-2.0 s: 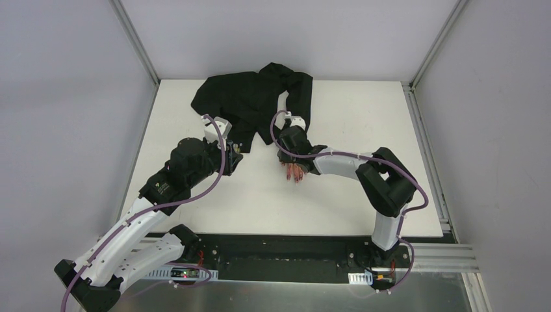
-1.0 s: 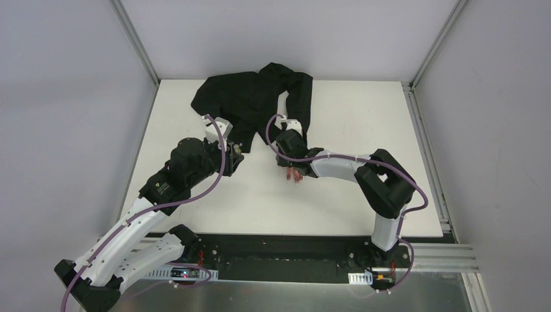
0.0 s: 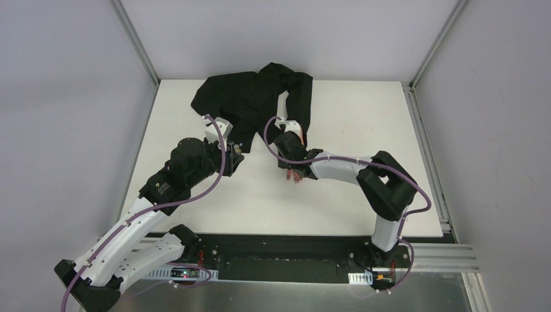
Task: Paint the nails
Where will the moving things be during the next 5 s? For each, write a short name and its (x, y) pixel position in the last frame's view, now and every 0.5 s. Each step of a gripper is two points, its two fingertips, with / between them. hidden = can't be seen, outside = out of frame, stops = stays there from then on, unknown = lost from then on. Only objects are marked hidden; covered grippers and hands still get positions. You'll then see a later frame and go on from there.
yellowish nail polish bottle: (237, 148) (237, 148) (237, 148) (237, 148) (242, 154) (250, 161) (262, 175) (266, 181) stops
robot's left gripper: (239, 152)/(243, 154) (239, 152)/(243, 154) (239, 152)/(243, 154) (239, 152)/(243, 154) (245, 156)/(249, 159) (254, 163)/(257, 167) (268, 181)/(270, 185) (271, 187)/(272, 191) stops
robot's right gripper: (280, 158)/(283, 158) (280, 159)/(283, 159) (280, 159)/(282, 158) (281, 158)/(284, 157) (287, 154)/(290, 153) (283, 155)/(285, 155) (272, 170)/(274, 169) (272, 166)/(274, 165) stops

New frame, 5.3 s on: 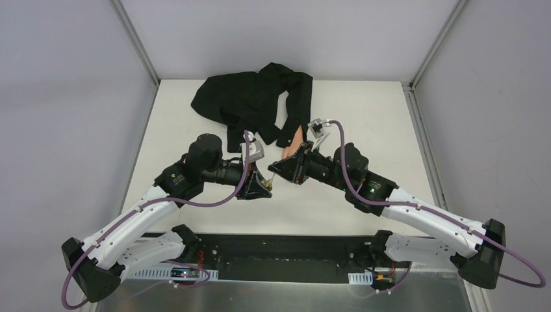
yellowish nail polish bottle: (267, 184) (267, 184) (267, 184) (267, 183) (262, 182) (254, 178) (249, 173) (244, 168) (256, 175) (265, 183) (267, 186)
white brush cap: (274, 173) (273, 174) (272, 176) (271, 177) (266, 176) (258, 173) hidden hidden (268, 172) (269, 175) (272, 178)
robot's left gripper: (272, 188)/(273, 193) (272, 188)/(273, 193) (272, 188)/(273, 193) (272, 188)/(273, 192) (271, 186)/(273, 190) (257, 176)/(260, 180) (246, 169)/(249, 173) (251, 164)/(254, 168) (265, 172)/(267, 176) (273, 187)/(273, 192) (274, 189)/(274, 194)
robot's right gripper: (270, 166)/(271, 165) (269, 168)/(270, 167) (268, 170)/(270, 169) (267, 172)/(268, 172) (264, 178)/(265, 177) (249, 167)/(251, 167) (239, 161)/(246, 162) (240, 160)/(260, 156) (265, 164)/(276, 156) (273, 177)/(276, 167) (270, 178)/(272, 171)

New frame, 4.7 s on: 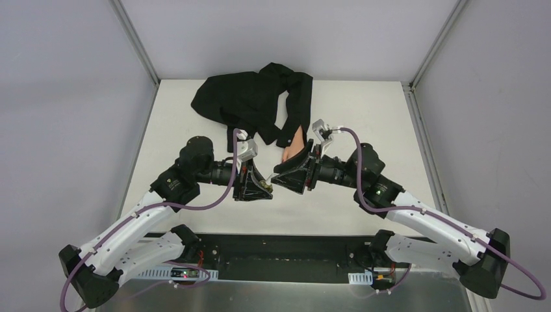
yellowish nail polish bottle: (267, 186) (267, 186) (262, 181) (256, 174) (250, 167) (254, 168) (260, 177) (265, 187) (266, 189) (266, 189) (261, 183)
white brush cap: (271, 178) (272, 178) (266, 172) (259, 166) (252, 160) (257, 161) (264, 169) (269, 180) (271, 181) (271, 180) (266, 175)
robot's left gripper: (274, 190)/(274, 194) (274, 189)/(274, 194) (274, 187)/(274, 191) (260, 170)/(262, 174) (249, 166)/(252, 169) (258, 167)/(261, 171) (268, 179)/(269, 183) (272, 191)/(272, 196) stops
robot's right gripper: (271, 178)/(274, 169) (269, 178)/(271, 173) (269, 175)/(270, 173) (256, 160)/(258, 160) (249, 157)/(251, 157) (255, 149)/(274, 148) (273, 174)/(279, 164) (277, 183)/(275, 168) (275, 183)/(273, 174) (272, 182)/(271, 175) (267, 178)/(267, 176)

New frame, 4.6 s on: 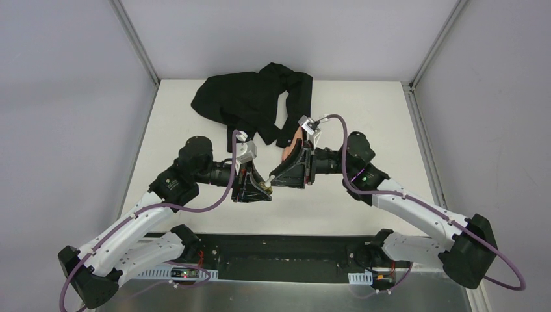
yellowish nail polish bottle: (266, 189) (260, 181) (254, 174) hidden hidden (246, 161) (262, 181) (266, 188) stops
white brush cap: (271, 180) (264, 173) (257, 166) hidden hidden (249, 153) (267, 175) (272, 182) stops
robot's left gripper: (273, 191)/(273, 196) (272, 189)/(272, 193) (260, 174)/(262, 178) (233, 161)/(237, 164) (233, 159)/(238, 162) (250, 160)/(253, 163) (273, 185)/(273, 189) (272, 196)/(272, 201) (273, 195)/(272, 200) stops
robot's right gripper: (271, 181)/(269, 175) (266, 176)/(266, 175) (254, 162)/(255, 161) (232, 151)/(234, 151) (233, 147)/(236, 148) (259, 147)/(269, 147) (284, 172)/(287, 162) (277, 179)/(275, 165) (273, 187)/(270, 176) (270, 187)/(269, 182) (268, 184)/(267, 180)

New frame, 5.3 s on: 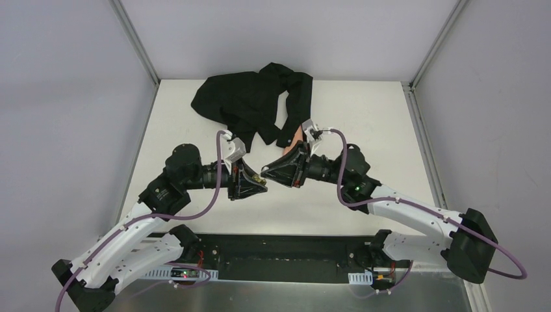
yellowish nail polish bottle: (259, 179) (249, 165) hidden hidden (269, 137) (296, 160) (299, 172) (299, 172) (293, 168) (284, 158) hidden
white brush cap: (264, 171) (251, 159) hidden hidden (271, 128) (302, 153) (305, 168) (304, 167) (297, 162) (288, 151) hidden
robot's left gripper: (267, 180)/(268, 184) (249, 163)/(252, 166) (239, 161)/(243, 163) (240, 156)/(245, 159) (271, 136)/(274, 139) (303, 167)/(304, 170) (305, 180)/(304, 183) (305, 181)/(304, 185) (300, 172)/(300, 176) (285, 154)/(288, 158) (272, 146)/(276, 150)
robot's right gripper: (260, 173)/(261, 171) (248, 157)/(250, 157) (242, 153)/(244, 154) (246, 148)/(255, 152) (287, 130)/(303, 137) (308, 160)/(316, 150) (304, 168)/(305, 156) (302, 164)/(302, 162) (295, 155)/(295, 153) (285, 144)/(287, 144) (277, 139)/(279, 140)

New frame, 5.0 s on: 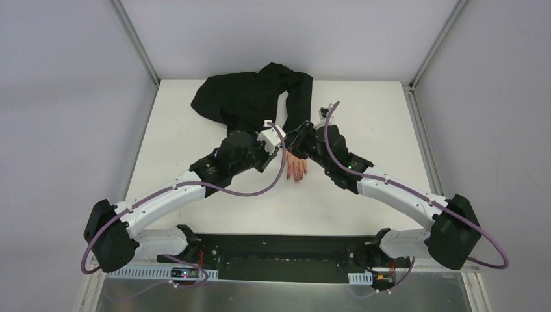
robot's left gripper: (272, 146)/(276, 150) (268, 145)/(271, 149) (269, 147)/(273, 151) (291, 157)/(293, 161) (299, 179)/(299, 183) (300, 179)/(300, 183) (300, 180)/(300, 184) (293, 166)/(294, 170) (278, 151)/(281, 155) (272, 149)/(275, 154) (270, 154)/(273, 159)
robot's right gripper: (277, 138)/(279, 140) (270, 136)/(276, 140) (293, 125)/(306, 135) (302, 145)/(312, 144) (304, 166)/(303, 152) (301, 170)/(300, 161) (299, 164)/(298, 162) (293, 154)/(293, 152) (282, 141)/(283, 142) (280, 142)/(281, 144) (292, 132)/(297, 144)

